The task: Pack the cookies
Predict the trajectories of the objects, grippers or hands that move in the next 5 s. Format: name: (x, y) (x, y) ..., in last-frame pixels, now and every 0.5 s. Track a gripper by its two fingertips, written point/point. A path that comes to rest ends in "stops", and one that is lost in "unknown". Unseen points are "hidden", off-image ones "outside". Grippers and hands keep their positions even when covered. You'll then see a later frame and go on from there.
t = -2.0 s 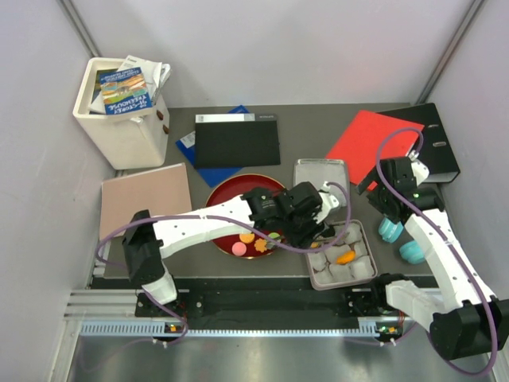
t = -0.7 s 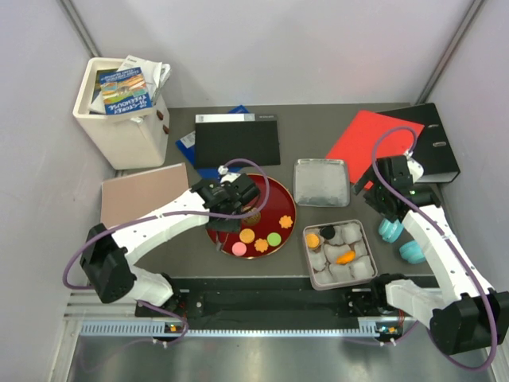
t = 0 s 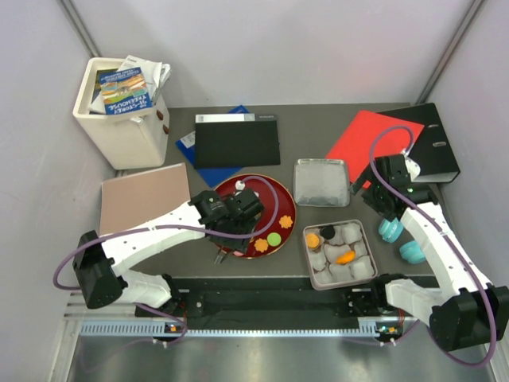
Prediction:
metal tongs: (235, 238) (233, 248) (233, 248) (234, 250) (240, 237) (264, 220) (306, 218) (327, 225) (330, 227) (324, 229) (286, 228)
round orange cookie: (247, 236) hidden hidden hidden hidden (281, 205) (326, 206) (350, 217) (352, 224) (349, 238) (351, 240)
robot's left gripper: (225, 244)/(242, 250) (223, 250)/(238, 256) (223, 250)/(240, 256) (226, 252)/(239, 257) (228, 246)/(239, 250) (253, 220)/(263, 225) (303, 221)/(312, 227) (323, 226)/(331, 233) (323, 228)/(332, 236) (320, 224)/(333, 236) (279, 221)/(293, 231)
robot's right gripper: (353, 191)/(377, 209) (352, 190)/(375, 208) (352, 190)/(375, 208) (351, 191)/(375, 208) (350, 190)/(374, 207) (354, 181)/(377, 198) (358, 168)/(381, 187) stops

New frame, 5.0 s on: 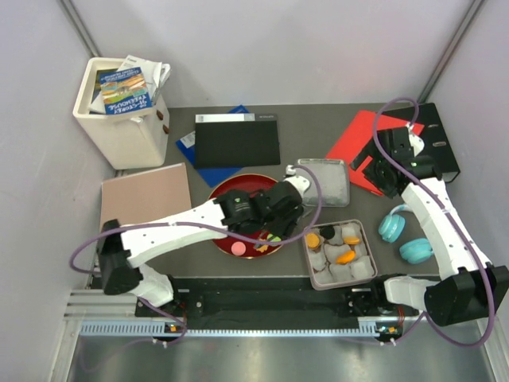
metal tongs: (283, 228) (258, 218) (192, 183) (177, 183) (175, 189) stops
pink tin lid with rabbit picture: (321, 182) (321, 182) (321, 182) (321, 182) (321, 182) (321, 182) (321, 182) (320, 183) (318, 184) (315, 178) (310, 153)
robot's left gripper: (277, 220)/(291, 230) (256, 213)/(271, 217) (190, 190)/(205, 186) (178, 187)/(198, 182) (177, 173)/(200, 165) (267, 163)/(287, 163) (283, 165)/(299, 164) (291, 171)/(301, 173) (292, 173)/(292, 173) (291, 160)/(291, 160) (287, 137)/(287, 137)
robot's right gripper: (355, 167)/(378, 186) (342, 169)/(366, 185) (314, 175)/(338, 184) (312, 177)/(336, 186) (314, 176)/(338, 185) (315, 177)/(340, 186) (317, 179)/(343, 188) (319, 185)/(345, 194) (321, 189)/(347, 198) (323, 174)/(349, 183) (330, 170)/(357, 181)

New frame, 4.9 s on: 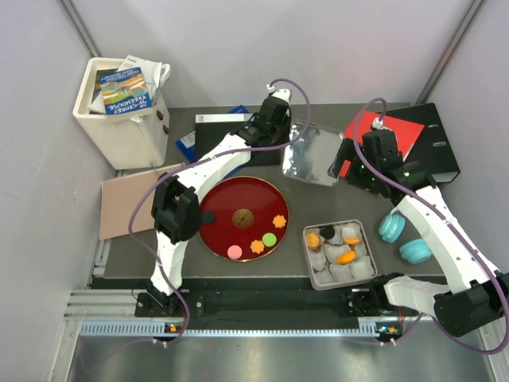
pink tin lid with rabbit picture: (313, 154) (287, 149) (284, 158) (293, 167) (296, 169) (299, 166) (305, 160) (311, 156) (298, 169) (289, 176) (288, 165)
robot's left gripper: (287, 137)/(287, 137) (257, 139)/(257, 139) (257, 144)/(257, 144) (265, 152)/(265, 152) (266, 156)/(266, 156) (250, 154)/(259, 151) (244, 160)/(259, 149) (236, 154)/(252, 135) (259, 158)/(271, 139) (272, 169)/(282, 154) (281, 165)/(284, 162)
robot's right gripper: (330, 171)/(356, 181) (332, 166)/(359, 177) (316, 174)/(340, 181) (308, 162)/(328, 170) (306, 168)/(316, 172) (317, 165)/(317, 165) (296, 158)/(297, 157) (315, 157)/(316, 156) (296, 176)/(297, 175) (288, 179)/(289, 178) (287, 175)/(287, 174)

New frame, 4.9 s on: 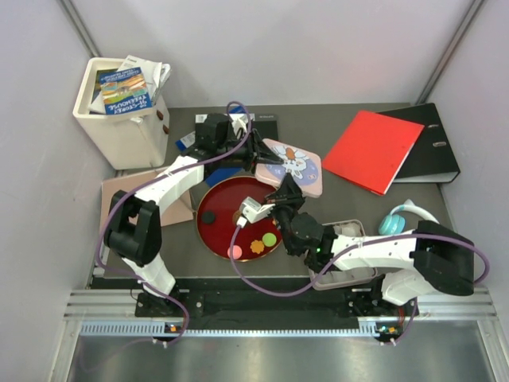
pink tin lid with rabbit picture: (289, 168) (280, 146) (265, 122) (264, 128) (294, 191) (298, 208) (300, 224) (303, 240) (314, 242) (323, 245) (326, 247)
robot's left gripper: (281, 166)/(284, 162) (279, 151)/(280, 149) (251, 115)/(251, 113) (253, 125)/(254, 123) (287, 188)/(289, 187) (290, 212)/(291, 211) (290, 231)/(292, 230) (294, 237)/(296, 236) (296, 241)/(306, 239) (302, 242)/(315, 241) (298, 246)/(316, 244)
robot's right gripper: (287, 175)/(288, 174) (285, 178)/(303, 161) (296, 196)/(325, 180) (344, 175)/(370, 186) (343, 167)/(361, 186) (351, 195)/(368, 215) (356, 210)/(376, 230) (358, 213)/(378, 233) stops

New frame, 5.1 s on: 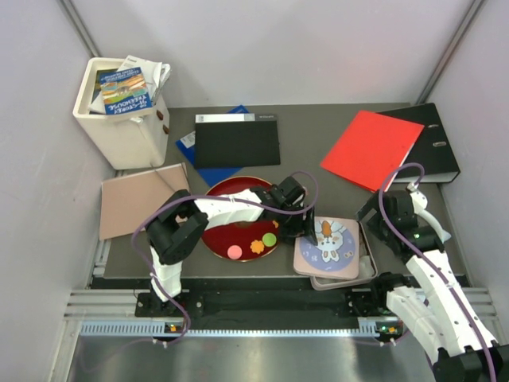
pink tin lid with rabbit picture: (326, 247) (328, 255) (330, 257) (332, 258) (334, 260) (335, 260) (335, 259) (335, 259) (338, 259) (341, 256) (343, 254)
robot's left gripper: (298, 246)/(316, 244) (297, 249)/(316, 251) (300, 248)/(320, 251) (301, 248)/(321, 250) (304, 244)/(324, 247) (295, 231)/(314, 235) (291, 251)/(302, 256) (302, 264)/(310, 269) (302, 273)/(311, 277) (306, 272)/(313, 276) (305, 271)/(315, 276)
robot's right gripper: (359, 212)/(380, 231) (358, 211)/(380, 230) (359, 207)/(380, 225) (357, 227)/(357, 227) (352, 239)/(352, 239) (353, 239)/(353, 239) (354, 238)/(354, 238) (354, 235)/(354, 235) (352, 225)/(353, 225) (352, 216)/(356, 218) (351, 217)/(355, 220)

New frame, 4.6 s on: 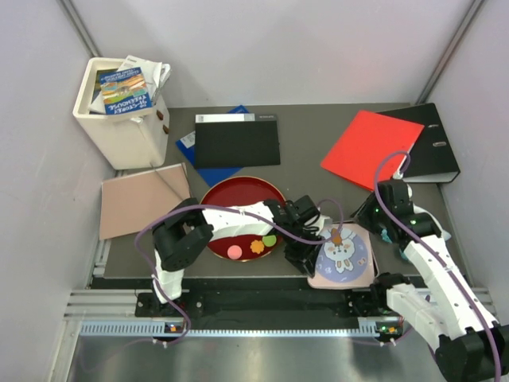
square cookie tin with paper cups: (340, 255) (342, 255) (343, 253) (344, 253) (344, 253) (344, 253) (345, 253) (347, 253) stops
robot's left gripper: (305, 273)/(313, 277) (306, 270)/(316, 275) (310, 261)/(322, 267) (307, 251)/(321, 258) (288, 240)/(303, 244) (287, 236)/(299, 239) (288, 241)/(299, 243) (302, 244)/(311, 246) (306, 243)/(316, 245) (296, 240)/(305, 241) (307, 243)/(314, 244)
robot's right gripper: (352, 216)/(356, 219) (351, 217)/(355, 220) (351, 218)/(355, 222) (350, 220)/(356, 224) (357, 219)/(363, 224) (384, 206)/(384, 206) (383, 220)/(383, 220) (380, 221)/(380, 221) (378, 221)/(378, 221) stops

